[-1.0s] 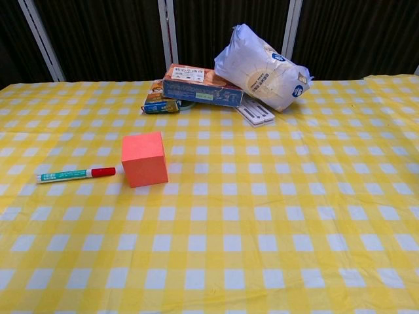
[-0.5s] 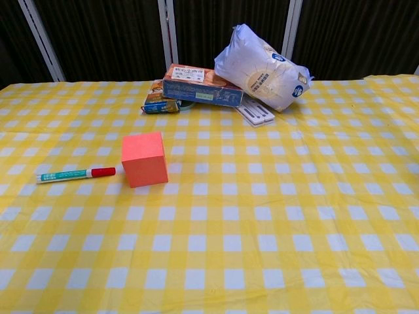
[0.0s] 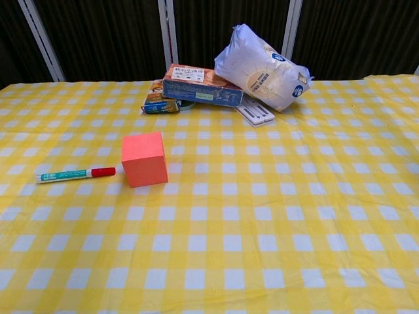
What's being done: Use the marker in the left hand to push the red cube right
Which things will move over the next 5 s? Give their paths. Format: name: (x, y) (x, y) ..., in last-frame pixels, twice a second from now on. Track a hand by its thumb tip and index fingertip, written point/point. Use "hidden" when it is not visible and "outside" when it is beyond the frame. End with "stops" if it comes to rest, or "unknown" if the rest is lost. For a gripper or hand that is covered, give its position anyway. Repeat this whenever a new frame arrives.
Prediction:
teal marker with red cap: (76, 175) (76, 175) (76, 175) (76, 174) (75, 171) (73, 161) (84, 159) (118, 161) (122, 159) (148, 162) (167, 166)
red cube: (145, 159) (145, 159) (145, 159) (145, 159) (145, 159) (145, 159) (152, 160) (174, 163) (183, 165) (204, 168) (224, 171)
left robot hand: outside (11, 166)/(17, 144) (46, 174)/(49, 157) (63, 181)/(65, 166) (63, 178)/(65, 168) (59, 167)/(62, 157) (71, 165)/(73, 155) (106, 166)/(109, 156) (109, 164)/(111, 155) (135, 166)/(137, 157) (154, 170)/(156, 160)

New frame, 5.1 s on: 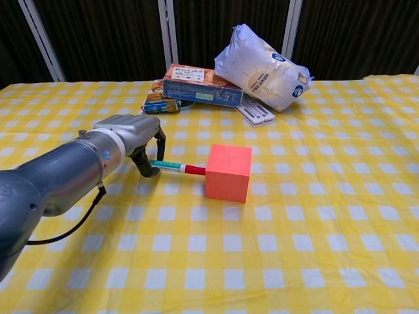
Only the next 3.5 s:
teal marker with red cap: (170, 167) (162, 165) (192, 172) (235, 182) (261, 189) (241, 171) (174, 149) (100, 165)
red cube: (228, 172) (229, 172) (251, 177) (299, 189) (330, 199) (336, 201) stops
left robot hand: (157, 171)/(160, 161) (149, 169)/(151, 159) (178, 175)/(180, 166) (220, 185)/(222, 175) (244, 193)/(247, 182) (224, 175)/(227, 164) (156, 151)/(161, 138) (75, 159)/(85, 139)

